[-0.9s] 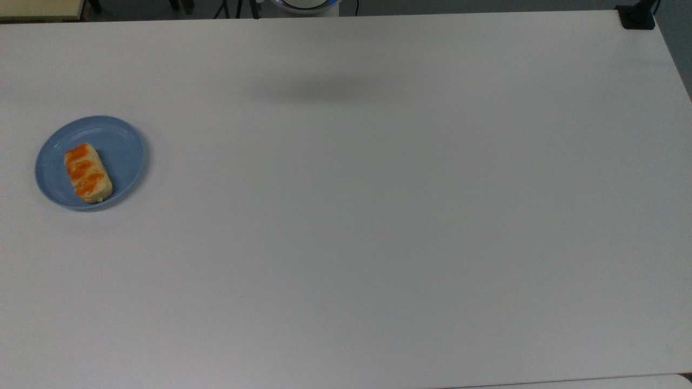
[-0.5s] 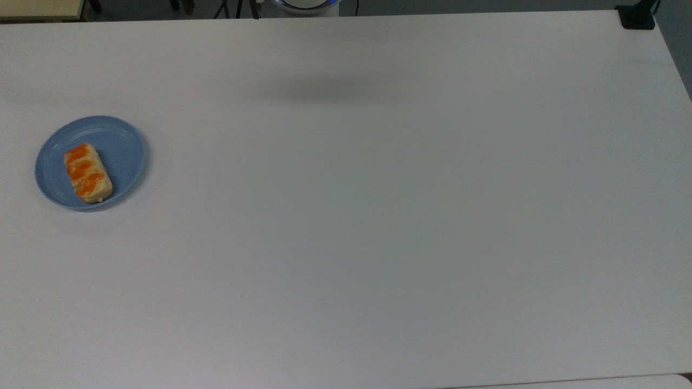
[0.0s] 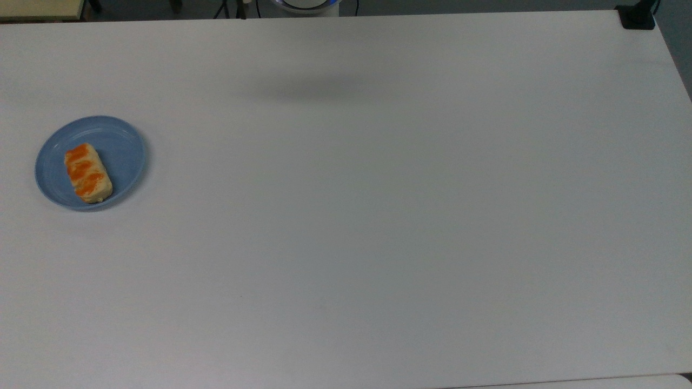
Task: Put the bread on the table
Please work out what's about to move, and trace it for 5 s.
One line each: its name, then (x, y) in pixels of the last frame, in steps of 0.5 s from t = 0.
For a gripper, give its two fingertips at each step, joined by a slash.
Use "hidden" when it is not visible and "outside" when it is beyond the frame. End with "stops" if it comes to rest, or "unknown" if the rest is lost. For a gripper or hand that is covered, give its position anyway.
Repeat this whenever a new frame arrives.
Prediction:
black two-finger robot gripper: (177, 13)/(243, 18) (99, 18)/(166, 15) (51, 102)/(113, 99) (38, 142)/(97, 140) (45, 159)/(102, 157) (59, 162)/(84, 160) (65, 155)/(88, 153) (146, 106)/(170, 101) (176, 110)/(206, 106) (105, 117)/(160, 112) (63, 153)/(121, 152)

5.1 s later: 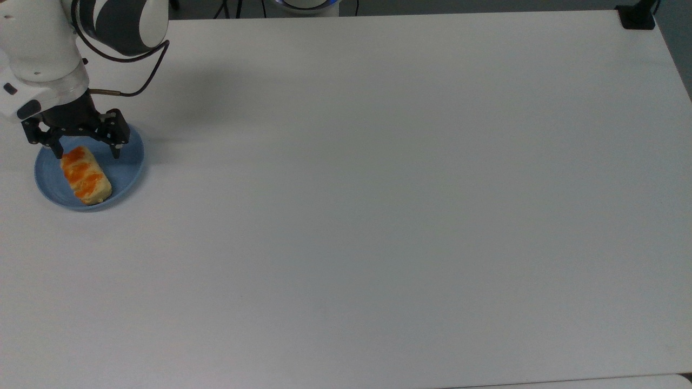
toasted bread piece: (85, 175) (85, 175) (81, 177) (81, 177) (146, 154) (237, 145) (293, 164) (301, 184) stops
black two-finger robot gripper: (59, 158)/(117, 158) (40, 159)/(97, 159) (55, 166)/(91, 165) (68, 163)/(80, 163) (131, 138)/(143, 138) (223, 128)/(235, 128) (282, 148)/(294, 150) (291, 168)/(302, 170) (286, 172)/(312, 178) (258, 141)/(310, 158) (228, 93)/(285, 116)

